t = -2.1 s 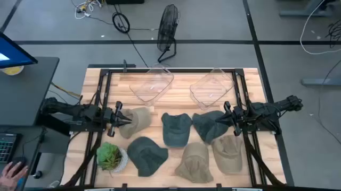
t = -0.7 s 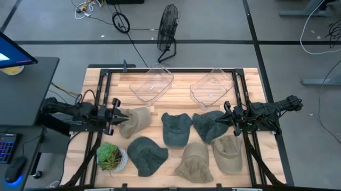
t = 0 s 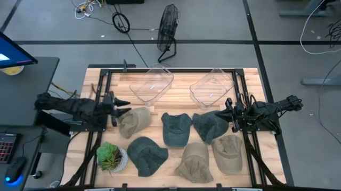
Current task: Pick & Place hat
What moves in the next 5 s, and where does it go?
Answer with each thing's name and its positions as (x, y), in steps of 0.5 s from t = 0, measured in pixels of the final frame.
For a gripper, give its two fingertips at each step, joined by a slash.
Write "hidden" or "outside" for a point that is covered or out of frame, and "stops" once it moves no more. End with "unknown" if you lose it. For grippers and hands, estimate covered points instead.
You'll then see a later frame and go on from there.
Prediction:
tan cap: (135, 121) (135, 121) (135, 121) (136, 120) (147, 113) (151, 105) (154, 98) (156, 90) stops
robot's left gripper: (131, 104)/(132, 109) (132, 115)/(136, 118) (131, 117)/(135, 119) (135, 118)/(136, 118) (147, 114)/(147, 114) (148, 84)/(148, 84) (151, 81)/(152, 81) (154, 87)/(154, 87) (154, 91)/(156, 93) (154, 83)/(157, 86) (159, 88)/(161, 92)
robot's right gripper: (215, 114)/(215, 114) (214, 115)/(214, 115) (214, 115)/(214, 115) (214, 115)/(214, 115) (214, 115)/(214, 115) (214, 115)/(214, 115) (214, 115)/(214, 115) (214, 115)/(214, 115) (214, 115)/(214, 115) (219, 112)/(218, 108) (211, 121)/(209, 116)

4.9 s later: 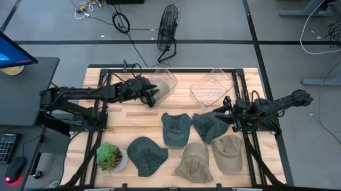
tan cap: (194, 164) (194, 164) (194, 164) (194, 164) (193, 165) (192, 161) (189, 153) (185, 133) (175, 109) (173, 101) (171, 96)
dark green cap: (176, 129) (176, 129) (176, 129) (176, 129) (176, 129) (174, 127) (173, 124) stops
robot's left gripper: (157, 87)/(159, 90) (163, 102)/(164, 107) (160, 123)/(159, 129) (158, 130)/(157, 136) (158, 130)/(157, 136) (158, 130)/(157, 136) (158, 130)/(157, 136) (162, 121)/(162, 126) (164, 102)/(164, 110) (172, 97)/(174, 107) (171, 99)/(172, 100)
robot's right gripper: (214, 117)/(213, 111) (195, 143)/(194, 137) (195, 155)/(195, 150) (197, 161)/(196, 155) (199, 167)/(197, 161) (195, 159)/(194, 153) (194, 155)/(194, 155) (188, 131)/(188, 131) (179, 107)/(179, 107) (177, 101)/(177, 100) (177, 103)/(177, 102)

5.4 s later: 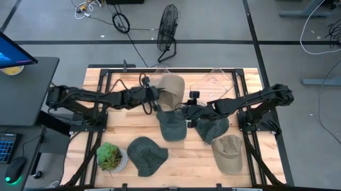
tan cap: (153, 91) (153, 91) (154, 93) (155, 98) stops
tan cap: (169, 92) (157, 85) (155, 87) (156, 96) stops
tan cap: (228, 154) (228, 154) (228, 154) (228, 154) (228, 154) (228, 154) (228, 154) (228, 155) (226, 158) (211, 150) (193, 140)
clear plastic bin: (155, 88) (155, 88) (156, 89) (158, 94) stops
robot's left gripper: (164, 88)/(164, 88) (153, 80)/(153, 80) (152, 84)/(152, 84) (153, 87)/(154, 90) (155, 81)/(156, 88) (158, 85)/(158, 93) (159, 88)/(159, 95) (159, 88)/(160, 95) (159, 90)/(160, 97) (165, 114)/(163, 122) (167, 120)/(164, 128)
robot's right gripper: (182, 108)/(182, 103) (182, 110)/(183, 104) (182, 111)/(182, 106) (181, 112)/(182, 107) (182, 113)/(183, 107) (202, 132)/(202, 127) (228, 160)/(229, 154) (226, 156)/(227, 150) (223, 159)/(223, 159) (210, 160)/(210, 159) (190, 139)/(190, 139)

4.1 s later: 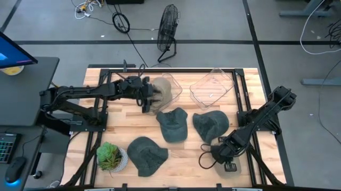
tan cap: (226, 158) (208, 148) (190, 138) (178, 133) (176, 134) (174, 130) (169, 106) (161, 95) (160, 93) stops
robot's left gripper: (161, 94)/(161, 101) (166, 118)/(163, 126) (168, 120)/(166, 128) (176, 121)/(174, 129) (175, 124)/(174, 130) (174, 124)/(174, 125) (170, 106)/(170, 106) (158, 85)/(158, 86) (159, 89)/(159, 90) (158, 85)/(158, 91) (164, 98)/(164, 104)
robot's right gripper: (223, 161)/(223, 161) (204, 154)/(204, 154) (188, 137)/(188, 137) (183, 134)/(183, 134) (178, 135)/(178, 135) (178, 135)/(177, 134) (189, 127)/(187, 123) (193, 126)/(192, 121) (188, 131)/(188, 125) (189, 131)/(189, 126) (187, 132)/(187, 123)

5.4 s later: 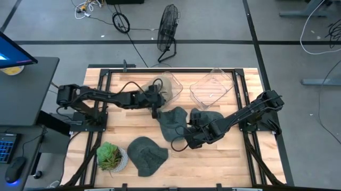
dark green cap: (206, 124) (206, 124) (206, 124) (206, 124) (207, 123) (210, 122) (214, 112) (215, 88) (212, 80) (212, 84) (211, 88)
robot's left gripper: (165, 101)/(165, 101) (158, 99)/(158, 99) (159, 101)/(159, 101) (157, 99)/(158, 103) stops
robot's right gripper: (187, 131)/(187, 123) (188, 131)/(187, 123) (189, 132)/(188, 125) (204, 136)/(203, 129) (202, 132)/(200, 125) (210, 131)/(209, 130) (217, 119)/(217, 119) (221, 96)/(221, 96) (215, 88)/(215, 88) (215, 94)/(215, 94) (215, 96)/(213, 94)

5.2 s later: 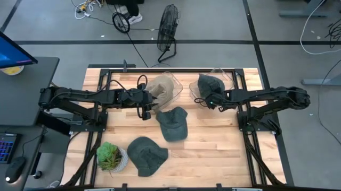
dark green cap: (211, 89) (210, 89) (208, 90) (209, 90) (210, 92) (210, 92) (210, 92) (211, 92) (213, 93) (214, 95) (216, 98)
clear plastic bin: (212, 87) (211, 87) (211, 88) (211, 89) (212, 91) (212, 91) (212, 91) (212, 91) (212, 91) (214, 92) (218, 95)
robot's left gripper: (157, 99)/(158, 104) (156, 99)/(157, 104) (156, 99)/(157, 104) (156, 99)/(157, 104) (156, 99)/(157, 104) (156, 99)/(157, 104) (155, 100)/(156, 105) (155, 100)/(156, 104) (161, 103)/(162, 108) stops
robot's right gripper: (214, 95)/(213, 91) (208, 88)/(208, 85) (207, 81)/(207, 81) (210, 92)/(210, 92) (210, 95)/(210, 95) (205, 91)/(206, 88) (201, 91)/(201, 85) (201, 87)/(202, 81) (204, 87)/(205, 86) (207, 95)/(207, 95) (206, 98)/(206, 97)

